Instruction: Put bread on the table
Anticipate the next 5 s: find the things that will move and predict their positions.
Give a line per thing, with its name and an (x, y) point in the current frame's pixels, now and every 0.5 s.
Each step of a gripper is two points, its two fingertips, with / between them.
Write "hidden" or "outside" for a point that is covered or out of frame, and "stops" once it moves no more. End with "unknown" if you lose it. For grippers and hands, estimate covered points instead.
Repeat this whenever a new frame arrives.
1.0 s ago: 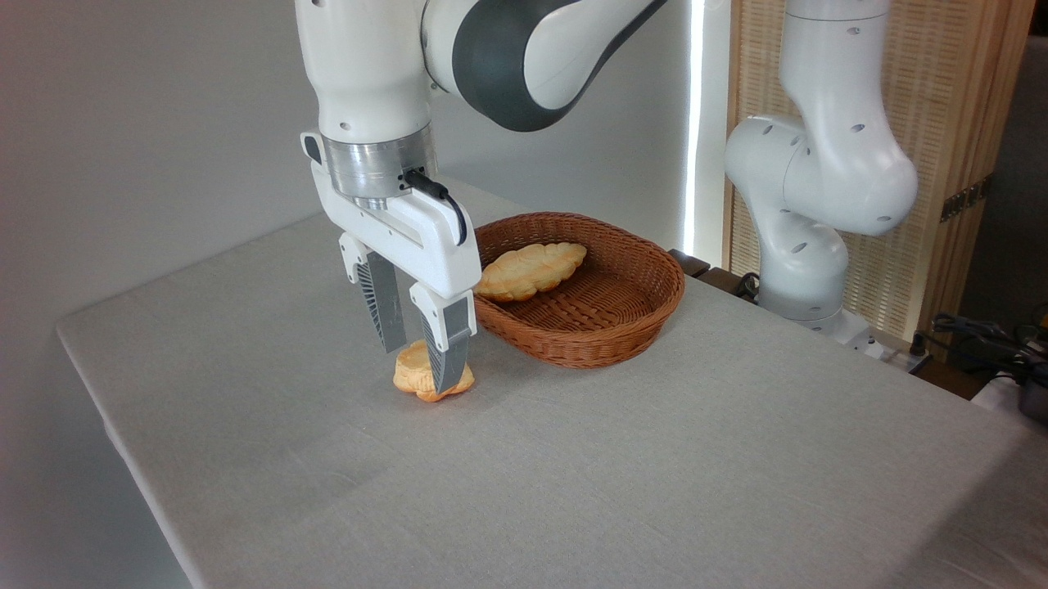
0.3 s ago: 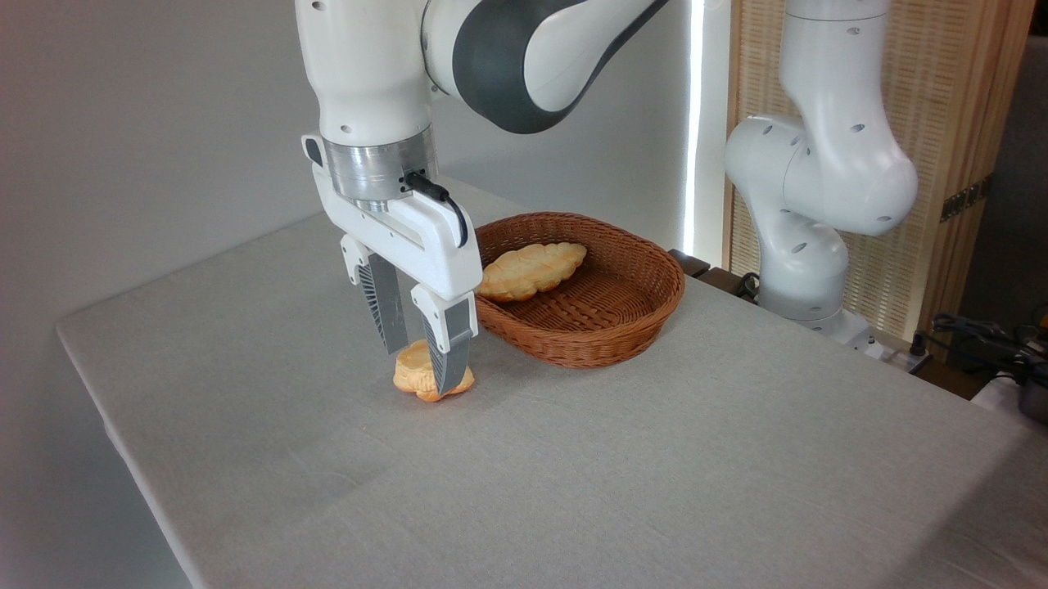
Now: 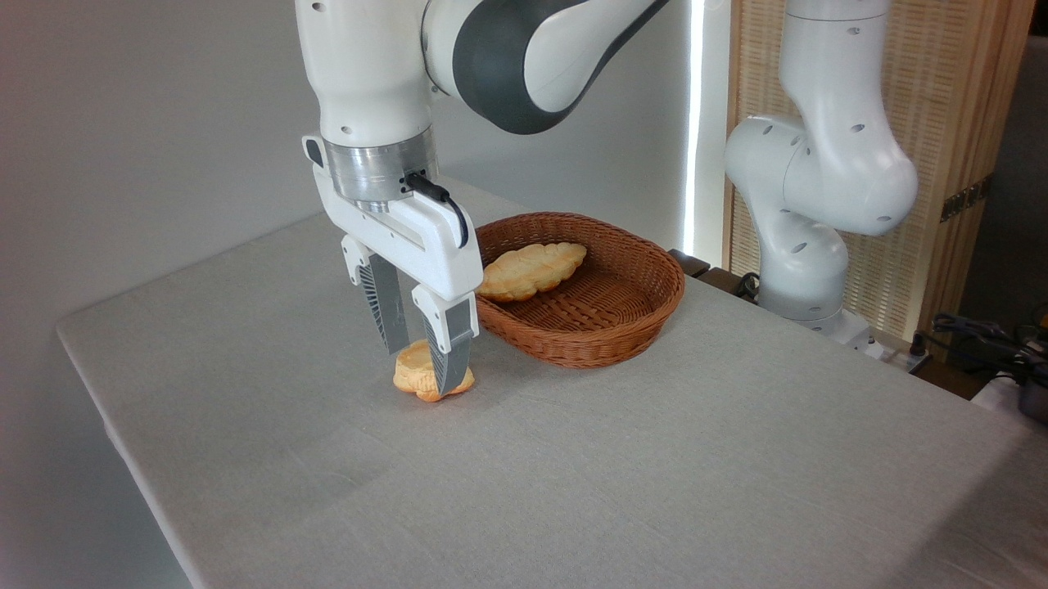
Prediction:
robot gripper: (398, 350)/(447, 391) (398, 350)/(447, 391) (398, 350)/(447, 391) (398, 350)/(447, 391) (398, 350)/(447, 391) (427, 293)/(472, 330) (471, 254)/(503, 288) (511, 244)/(530, 275) (516, 246)/(533, 277) (517, 250)/(533, 281) (516, 267)/(530, 296)

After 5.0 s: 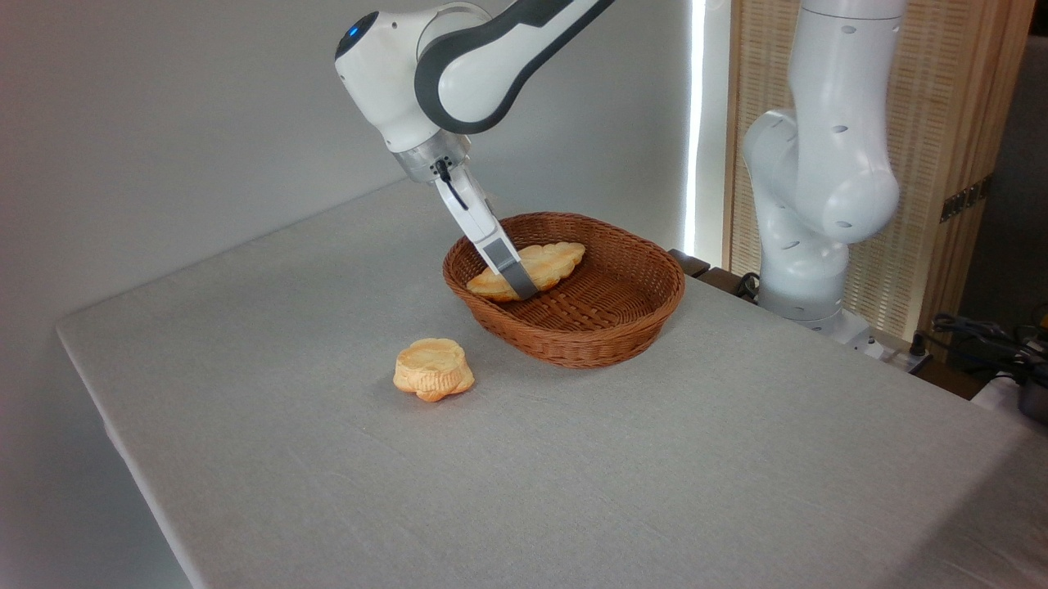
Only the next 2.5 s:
long oval bread: (526, 272) (527, 273) (503, 237) (429, 254) (391, 299) (363, 351)
robot gripper: (516, 267)/(530, 296) (516, 272)/(526, 293) (491, 229)/(501, 250) (419, 244)/(429, 265) (385, 273)/(402, 300) (362, 304)/(386, 340)

